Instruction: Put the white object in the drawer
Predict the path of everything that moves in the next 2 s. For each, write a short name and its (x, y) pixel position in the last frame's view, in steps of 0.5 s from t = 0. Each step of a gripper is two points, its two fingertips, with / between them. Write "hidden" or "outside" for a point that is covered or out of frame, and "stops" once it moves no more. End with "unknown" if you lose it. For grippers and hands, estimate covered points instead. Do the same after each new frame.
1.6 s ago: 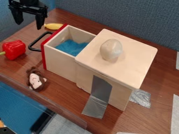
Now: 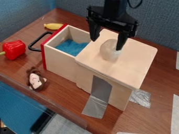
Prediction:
white round object: (111, 50) (109, 49) (100, 43) (87, 43) (75, 44)
black robot gripper: (94, 41)/(118, 50) (96, 48)/(119, 56) (88, 43)/(110, 51) (76, 41)/(97, 48) (64, 39)/(84, 45)

